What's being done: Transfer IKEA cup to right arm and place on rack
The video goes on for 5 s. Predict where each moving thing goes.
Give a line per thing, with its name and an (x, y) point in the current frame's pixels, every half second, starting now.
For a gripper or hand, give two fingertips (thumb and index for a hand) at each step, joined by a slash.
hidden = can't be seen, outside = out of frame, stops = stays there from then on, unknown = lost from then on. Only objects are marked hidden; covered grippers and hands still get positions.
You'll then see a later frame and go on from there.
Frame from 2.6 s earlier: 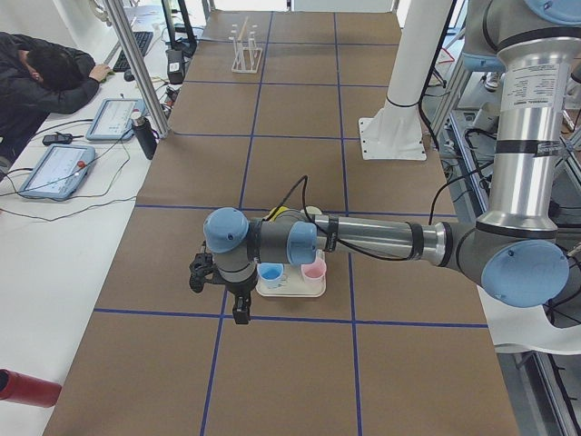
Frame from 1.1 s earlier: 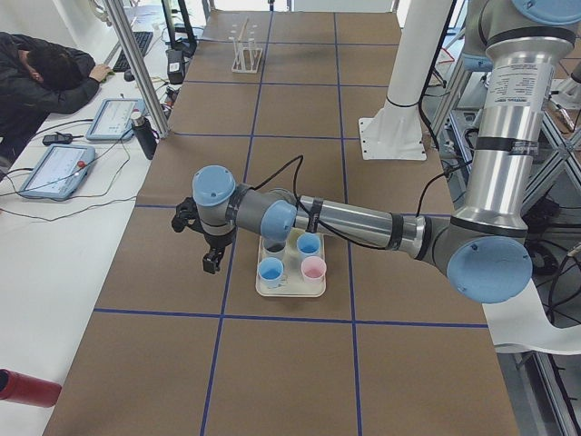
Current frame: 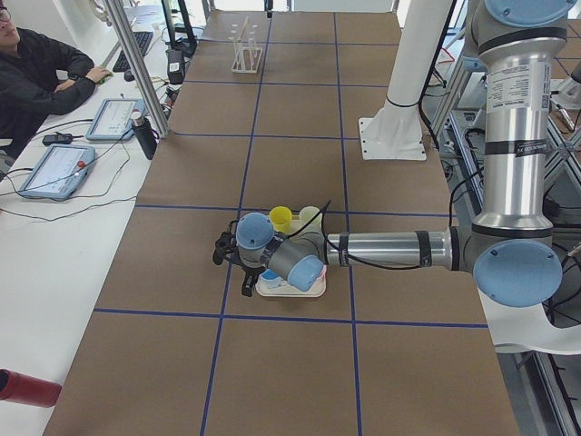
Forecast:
light blue cup: (271, 272) (271, 272) (271, 272) (265, 273) (253, 273) (239, 254) (221, 210) (204, 166) (205, 125) (219, 86) (228, 71)
green-handled reacher tool: hidden hidden hidden (100, 51) (81, 34) (65, 26) (51, 28) (38, 30) (28, 32) (20, 33) (20, 38)
hand on the right: (104, 71)/(111, 72) (103, 71)/(109, 72) (101, 72)/(107, 73) (88, 63)/(93, 66) (61, 44)/(65, 47) (47, 34)/(50, 38) (47, 35)/(53, 39) (48, 36)/(55, 40) (39, 36)/(41, 39) (23, 35)/(15, 36) (21, 37)/(13, 36)
hand on the left: (66, 83)/(74, 82) (67, 82)/(74, 81) (67, 82)/(74, 80) (62, 73)/(68, 73) (49, 54)/(54, 56) (40, 41)/(45, 45) (38, 35)/(42, 39) (35, 29)/(39, 34) (34, 40)/(40, 46) (34, 60)/(43, 70) (36, 70)/(45, 79)
robot's left gripper: (251, 289)/(260, 262) (259, 290)/(267, 265) (262, 288)/(269, 267) (267, 282)/(270, 273) (261, 279)/(262, 278) (223, 272)/(223, 271) (197, 225)/(197, 225) (199, 172)/(199, 171) (212, 130)/(212, 129) (226, 97)/(226, 96) (230, 77)/(230, 77)
robot's right gripper: (270, 19)/(268, 13) (270, 20)/(267, 14) (270, 20)/(267, 14) (270, 20)/(267, 14) (269, 20)/(266, 14) (265, 23)/(262, 17) (251, 32)/(251, 26) (241, 40)/(244, 38) (239, 44)/(245, 50) (241, 40)/(248, 53) (241, 34)/(248, 52)

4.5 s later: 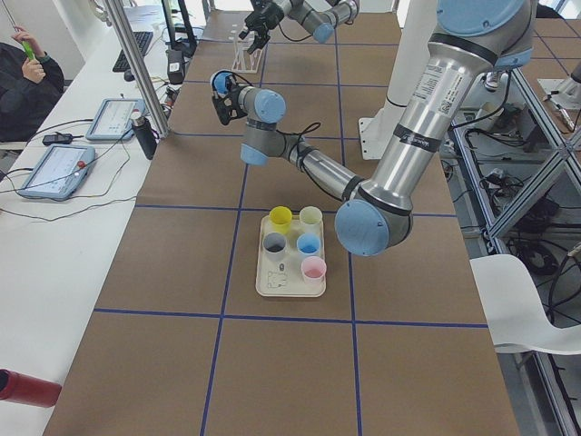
light blue cup: (221, 83) (228, 70) (236, 58) (243, 47) (246, 47) (249, 47) (250, 45) (246, 42) (242, 38) (236, 28) (242, 14)
green-handled reacher tool: (19, 33) (20, 39) (22, 45) (23, 51) (24, 54) stops
hand on the right: (22, 35)/(13, 35) (21, 37)/(13, 36) (21, 39)/(13, 37) (20, 41)/(13, 39) (21, 44)/(14, 41) stops
hand on the left: (35, 62)/(44, 73) (36, 70)/(45, 79) (38, 79)/(47, 86) (40, 86)/(48, 92) outside outside outside outside outside outside outside
robot's left gripper: (227, 94)/(227, 94) (231, 76)/(231, 75) (245, 60)/(245, 60) (249, 57)/(249, 57) (254, 55)/(253, 55) (255, 56)/(255, 55) (257, 55)/(257, 55) (260, 59)/(256, 52) (265, 68)/(253, 50) (261, 77)/(252, 57) (253, 98)/(246, 75)
robot's right gripper: (241, 39)/(248, 53) (241, 34)/(249, 52) (243, 34)/(250, 53) (241, 30)/(249, 51) (242, 32)/(250, 53) (242, 33)/(250, 54) (242, 33)/(250, 54) (241, 39)/(247, 54) (234, 33)/(240, 48) (224, 22)/(230, 33) (232, 8)/(236, 10)

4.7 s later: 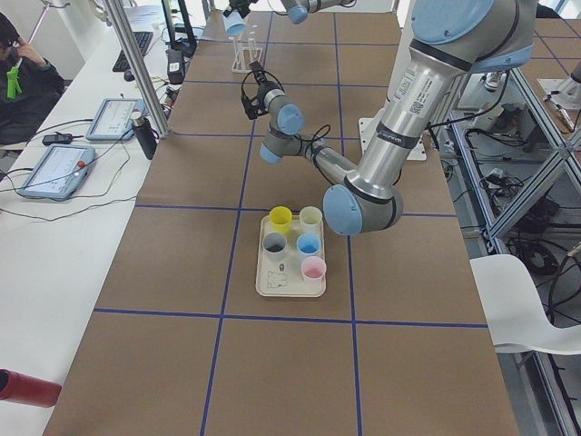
light blue cup: (234, 24) (246, 8) (251, 6) (255, 6) (255, 8) (254, 9) (253, 11) (253, 12) (253, 17) (254, 25) (255, 33)
green-handled reacher tool: (25, 56) (26, 56) (26, 56) (25, 56) (25, 55) (24, 54) (24, 54) (24, 54) (23, 52) (22, 48) (21, 44)
robot's left gripper: (260, 87)/(252, 65) (250, 106)/(244, 81) (251, 117)/(246, 92) (251, 121)/(246, 96) stops
robot's right gripper: (225, 17)/(230, 24) (239, 6)/(241, 5) (250, 4)/outside (253, 13)/(253, 4) (253, 17)/(253, 8) (249, 19)/(248, 10) (250, 21)/(250, 11) stops

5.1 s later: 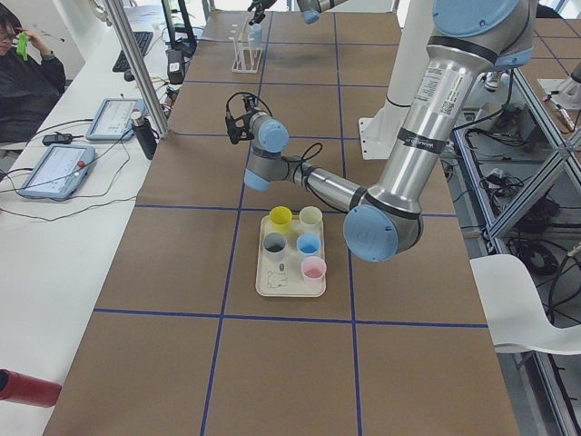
green-handled reacher tool: (21, 44) (21, 42) (26, 38) (32, 34) (35, 32) (37, 32) (38, 32) (40, 31) (42, 29) (44, 30) (46, 31)
robot's left gripper: (251, 124)/(246, 99) (248, 124)/(243, 99) (240, 143)/(241, 115) (252, 170)/(257, 144) (265, 224)/(275, 200) (262, 255)/(276, 232) (259, 263)/(272, 242) (259, 263)/(270, 245) (259, 263)/(271, 244) (264, 263)/(275, 245) (268, 259)/(274, 250)
robot's right gripper: (251, 25)/(249, 12) (252, 23)/(250, 12) (257, 16)/(256, 7) (258, 18)/(258, 12) (257, 22)/(258, 19) stops

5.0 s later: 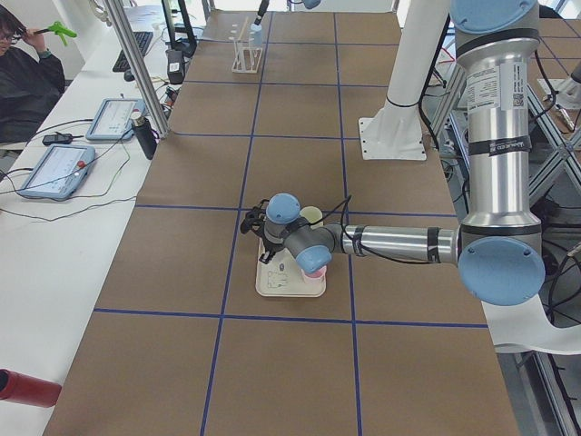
grey cup: (274, 247) (268, 243) (241, 229) (222, 198) (214, 147) (223, 111) (231, 82) (237, 72) (243, 62) (247, 62) (251, 62)
green-handled reacher tool: (46, 31) (48, 34) (49, 34) (48, 38) (44, 47) (40, 48) (37, 48) (36, 44) (34, 40) (32, 44) (31, 47)
hand on the right: (35, 34)/(25, 30) (33, 34)/(23, 31) (33, 34)/(21, 31) (30, 38)/(18, 35) (25, 46)/(13, 42) (25, 46)/(12, 42) (25, 45)/(12, 41) (25, 42)/(13, 40) (24, 40)/(14, 38) (21, 43)/(10, 40) (18, 45)/(7, 41)
robot's left gripper: (268, 260)/(275, 250) (267, 254)/(267, 253) (239, 248)/(240, 247) (212, 202)/(212, 201) (212, 158)/(212, 157) (224, 122)/(224, 121) (241, 86)/(241, 85) (247, 72)/(246, 71) (248, 72)/(248, 71) (252, 72)/(252, 72) (256, 71)/(255, 70)
robot's right gripper: (257, 26)/(258, 23) (257, 26)/(258, 23) (257, 26)/(258, 24) (254, 27)/(256, 26) (246, 29)/(250, 30) (241, 31)/(247, 39) (241, 32)/(248, 45) (240, 25)/(248, 44) (249, 35)/(255, 55) (250, 40)/(257, 60) (248, 44)/(255, 63)

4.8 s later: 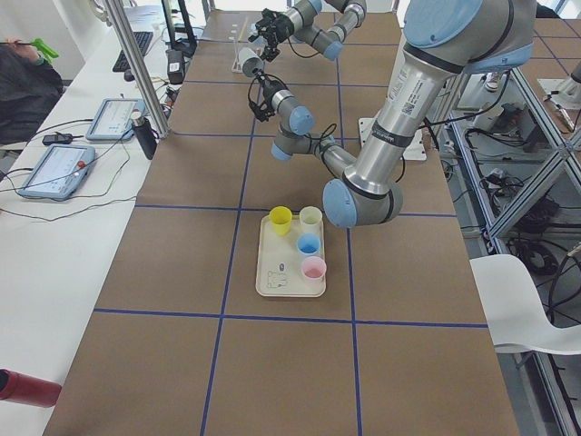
grey cup: (251, 62) (253, 61) (255, 60) (256, 60) (257, 59) (253, 55) (247, 49) (239, 41) (229, 31) (227, 26) (229, 20)
green-handled reacher tool: (30, 46) (32, 50) (35, 53) (34, 52) (31, 50) (36, 50) (42, 50) (43, 51) (38, 53) (24, 49) (27, 50)
robot's left gripper: (255, 72)/(255, 71) (257, 70)/(256, 69) (260, 70)/(260, 69) (262, 69)/(262, 69) (262, 69)/(262, 69) (264, 70)/(261, 66) (269, 79)/(258, 62) (267, 78)/(257, 61) (259, 81)/(252, 61) (254, 87)/(248, 65) (254, 91)/(248, 70)
robot's right gripper: (249, 42)/(256, 62) (248, 45)/(254, 65) (247, 46)/(254, 66) (247, 48)/(253, 67) (246, 49)/(253, 67) (245, 51)/(251, 66) (240, 45)/(245, 60) (226, 28)/(231, 42) (218, 20)/(222, 31) (217, 21)/(221, 23) (221, 13)/(222, 9)

